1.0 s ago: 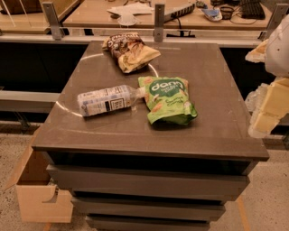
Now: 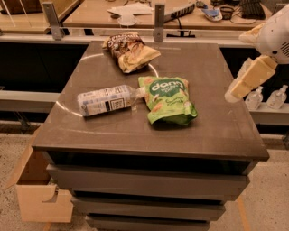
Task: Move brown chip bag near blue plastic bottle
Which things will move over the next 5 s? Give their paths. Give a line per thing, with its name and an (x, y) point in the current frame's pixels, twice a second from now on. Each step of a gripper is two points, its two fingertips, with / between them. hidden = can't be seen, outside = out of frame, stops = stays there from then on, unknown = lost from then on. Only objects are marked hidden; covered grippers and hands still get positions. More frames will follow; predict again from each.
brown chip bag: (130, 52) (130, 52) (130, 52) (130, 52) (130, 52) (130, 52) (130, 52) (129, 52) (127, 52) (127, 53) (120, 59)
robot gripper: (229, 98)/(241, 38) (215, 94)/(233, 39) (202, 90)/(226, 41) (188, 83)/(214, 36) (168, 71)/(196, 30) (154, 69)/(184, 36) (146, 67)/(174, 41) (138, 64)/(162, 45) (127, 61)/(141, 50) (128, 62)/(133, 55) (123, 68)/(127, 61)

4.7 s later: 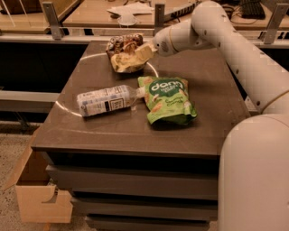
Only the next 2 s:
brown chip bag: (127, 53) (116, 62) (114, 68) (116, 74) (118, 80)
clear plastic bottle with blue label: (109, 100) (109, 100) (111, 105) (115, 114) (118, 123)
robot gripper: (128, 62)/(133, 55) (120, 70)/(124, 63) (121, 75)/(123, 67) (126, 77)/(127, 70) (131, 80)/(130, 72)

